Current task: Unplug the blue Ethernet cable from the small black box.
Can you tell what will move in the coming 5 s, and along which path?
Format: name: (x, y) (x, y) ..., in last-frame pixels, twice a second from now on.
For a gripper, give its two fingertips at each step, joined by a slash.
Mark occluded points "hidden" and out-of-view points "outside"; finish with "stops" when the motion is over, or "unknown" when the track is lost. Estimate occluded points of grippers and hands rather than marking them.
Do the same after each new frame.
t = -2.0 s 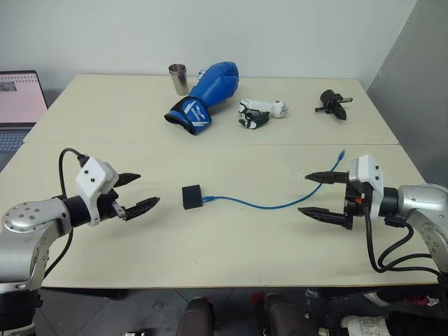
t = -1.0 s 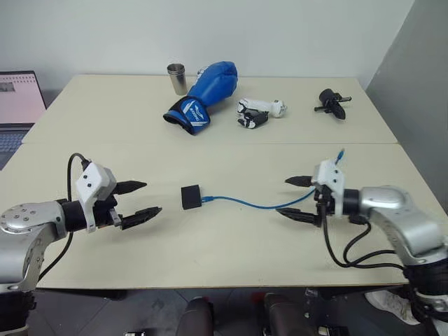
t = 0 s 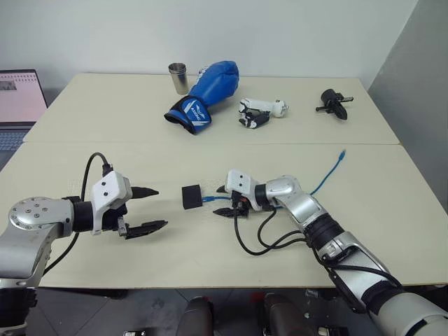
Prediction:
small black box: (192, 197) (193, 196) (207, 173) (194, 167) (194, 162) (201, 165) (209, 176) (216, 178) stops
blue Ethernet cable: (283, 200) (283, 201) (291, 182) (282, 173) (281, 171) (285, 177) (288, 188) (292, 192) stops
left gripper: (159, 192)/(168, 222) (159, 190)/(169, 219) (171, 185)/(183, 195) (192, 170)/(197, 174) (194, 169)/(198, 174) (199, 174)/(203, 178) (207, 183)/(209, 188) (211, 186)/(214, 190) stops
right gripper: (216, 190)/(213, 211) (215, 197)/(214, 201) (230, 173)/(231, 177) (221, 164)/(223, 169) (221, 160)/(223, 165) (225, 166)/(226, 177) (223, 178)/(223, 203) (233, 180)/(228, 197) (231, 182)/(227, 195) (233, 183)/(230, 193) (233, 185)/(231, 191)

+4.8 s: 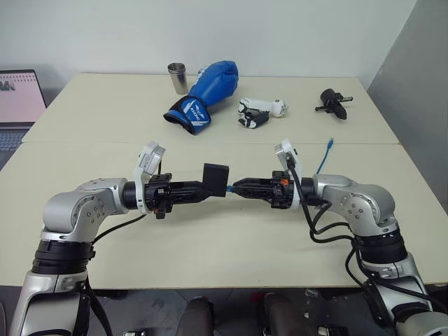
small black box: (216, 180) (216, 182) (219, 183) (220, 184) (221, 184) (221, 184) (221, 185) (214, 185) (206, 179) (197, 160) (173, 152)
blue Ethernet cable: (292, 192) (292, 198) (293, 199) (294, 200) (294, 200) (294, 200) (294, 201) (298, 200) (310, 185) (321, 168) (323, 168)
left gripper: (210, 187)/(213, 192) (211, 188)/(213, 193) (213, 189)/(215, 194) (215, 190)/(217, 195) (216, 190)/(218, 196) (216, 190)/(218, 195) (216, 191)/(218, 197) (209, 191)/(211, 196) (202, 185)/(205, 190) (195, 166)/(199, 170) (171, 156)/(177, 159)
right gripper: (233, 184)/(232, 190) (232, 187)/(231, 192) (233, 187)/(231, 195) (233, 188)/(230, 197) (233, 188)/(230, 198) (234, 189)/(231, 198) (234, 191)/(231, 198) (245, 187)/(243, 192) (269, 166)/(269, 169) (269, 152)/(263, 163) (245, 161)/(233, 184)

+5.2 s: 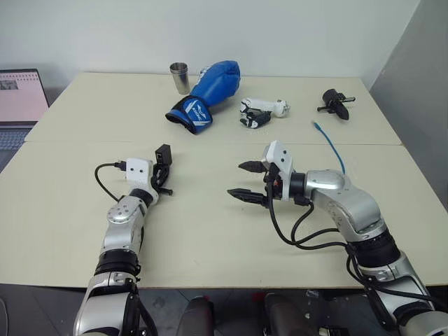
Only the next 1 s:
left gripper: (162, 158)/(167, 161) (153, 162)/(170, 167) (141, 179)/(161, 192)
right gripper: (238, 166)/(227, 191) (237, 167)/(227, 193) (262, 173)/(251, 198)

